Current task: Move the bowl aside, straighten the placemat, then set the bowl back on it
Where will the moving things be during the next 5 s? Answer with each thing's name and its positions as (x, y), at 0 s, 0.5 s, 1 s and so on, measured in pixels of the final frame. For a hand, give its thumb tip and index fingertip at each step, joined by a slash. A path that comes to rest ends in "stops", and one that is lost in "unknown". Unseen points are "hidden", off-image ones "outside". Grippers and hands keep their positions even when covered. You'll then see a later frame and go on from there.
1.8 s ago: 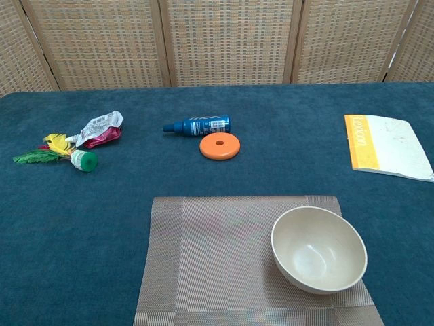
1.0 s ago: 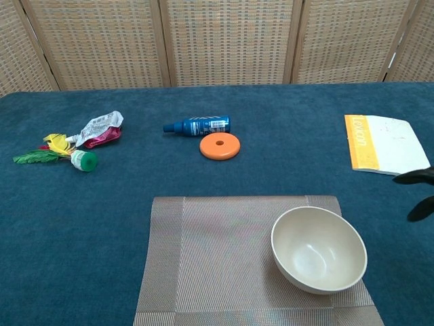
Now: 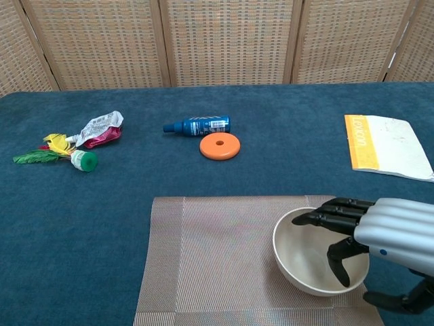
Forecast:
beige bowl: (321, 252) (298, 219) (345, 118) (365, 131) (351, 134) (352, 132) (355, 132) stops
left robot hand: outside outside outside outside outside (20, 244)/(73, 186) (74, 309)/(108, 278) (108, 325)/(144, 319) (122, 325)/(157, 324) (129, 325)/(161, 325) (137, 325)/(167, 325)
right robot hand: (365, 296)/(347, 285) (342, 217)/(333, 213) (375, 111)/(370, 105) (390, 126)/(384, 120) outside outside outside outside outside outside outside

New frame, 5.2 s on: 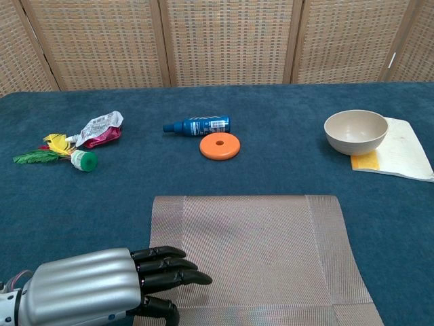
brown woven placemat: (253, 261) (253, 260) (256, 257) (256, 253) (250, 197) (199, 197) (180, 198) (180, 198) (180, 198) (179, 198) (175, 197)
left robot hand: (141, 325)/(170, 325) (147, 325)/(169, 325) (157, 315)/(163, 321) (191, 193)/(197, 194) (145, 106)/(150, 99) (89, 106)/(102, 86) (33, 95)/(26, 40) outside outside outside outside
right robot hand: outside outside outside outside outside outside outside (372, 231)/(301, 172) (330, 243)/(264, 191) (316, 244)/(253, 197) (298, 236)/(242, 196)

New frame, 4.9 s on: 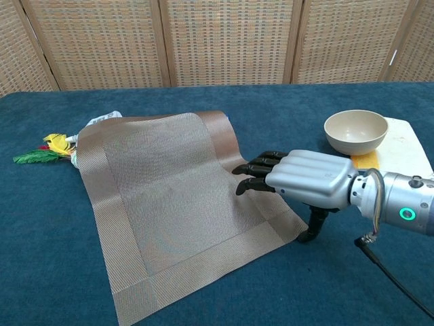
brown woven placemat: (175, 198) (174, 197) (174, 199) (189, 205) (256, 216) (279, 207) stops
left robot hand: outside outside outside outside outside outside outside (0, 146)/(1, 71) (60, 173)/(87, 121) (107, 208)/(137, 173) (128, 220)/(155, 189)
right robot hand: (298, 238)/(238, 194) (296, 224)/(256, 206) (290, 221)/(280, 218) (314, 231)/(309, 232) (368, 192)/(358, 188) (371, 139)/(361, 133) (407, 100)/(399, 72) outside outside outside outside

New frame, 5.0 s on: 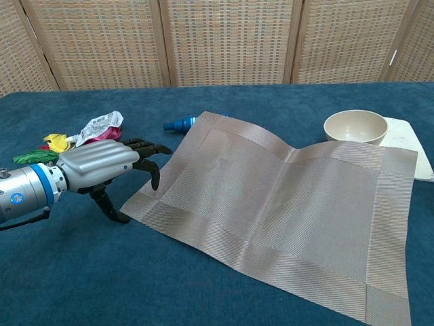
brown woven placemat: (281, 209) (282, 209) (287, 207) (290, 210) (290, 211) (284, 214) (252, 236) (244, 246) (241, 248) stops
left robot hand: (128, 220)/(155, 189) (132, 219)/(157, 188) (142, 207)/(162, 185) (149, 191)/(162, 184) (149, 192)/(153, 193) (139, 203)/(144, 205) (97, 261)/(102, 265) (87, 309)/(92, 314) (58, 325)/(94, 323) (48, 262)/(95, 167) (14, 149)/(17, 56)

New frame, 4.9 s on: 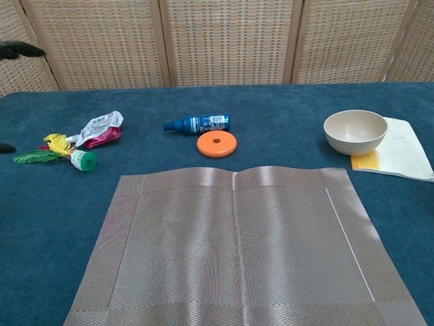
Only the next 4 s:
beige bowl: (356, 132) (356, 132) (356, 132) (360, 123) (318, 132) (259, 167) (222, 210) (230, 216) (232, 217)
right robot hand: outside (422, 168)/(387, 115) (394, 167)/(371, 133) (374, 148)/(368, 134) (336, 158)/(333, 146) (287, 192)/(283, 182) (254, 230)/(250, 223) (296, 228)/(228, 176) (409, 141)/(366, 74)

